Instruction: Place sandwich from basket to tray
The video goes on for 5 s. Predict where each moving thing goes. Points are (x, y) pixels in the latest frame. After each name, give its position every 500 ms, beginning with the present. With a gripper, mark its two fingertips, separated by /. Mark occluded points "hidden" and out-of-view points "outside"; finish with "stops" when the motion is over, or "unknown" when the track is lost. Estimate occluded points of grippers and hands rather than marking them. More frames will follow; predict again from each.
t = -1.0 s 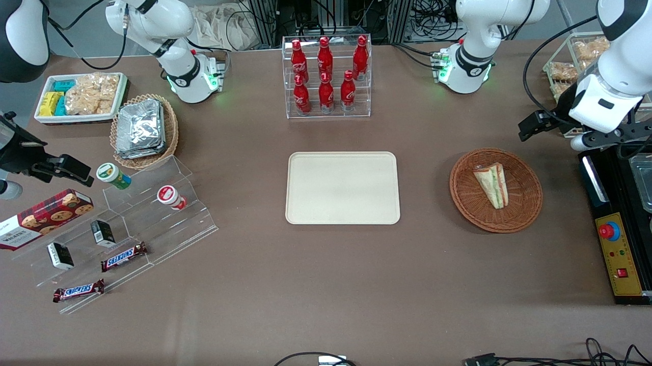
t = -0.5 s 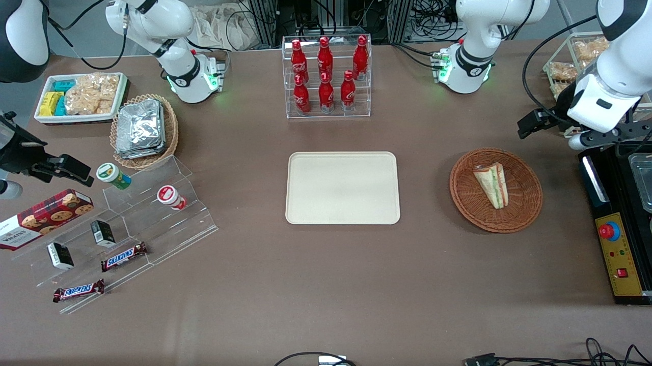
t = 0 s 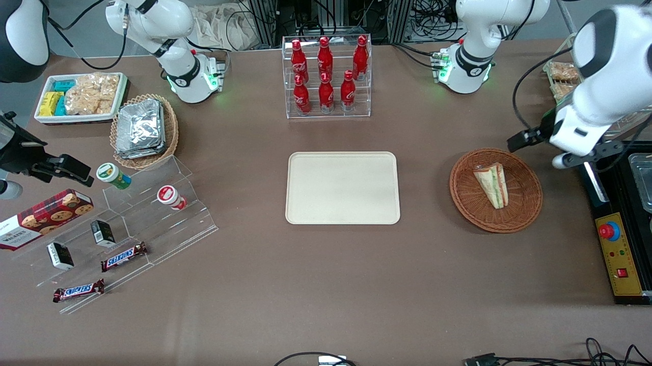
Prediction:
wrapped triangular sandwich: (493, 185) (493, 185) (493, 185) (500, 181) (511, 176) (548, 155) (515, 151) (438, 168) (410, 183) (385, 195) (385, 195)
gripper: (512, 148)/(544, 139) (490, 169)/(515, 157) (482, 179)/(504, 168) (485, 179)/(499, 172) (500, 170)/(506, 167) (559, 133)/(566, 130) (515, 135)/(523, 133) (405, 151)/(411, 150) (377, 173)/(382, 172) (376, 180)/(381, 179) (378, 186)/(390, 185)

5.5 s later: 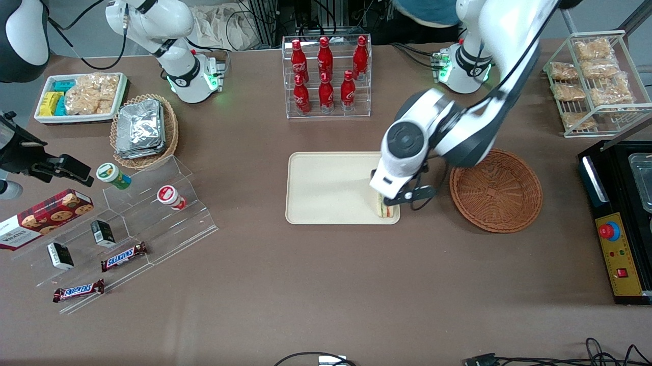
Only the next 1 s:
gripper: (385, 179)/(415, 172) (482, 155)/(520, 147) (548, 147)/(587, 143)

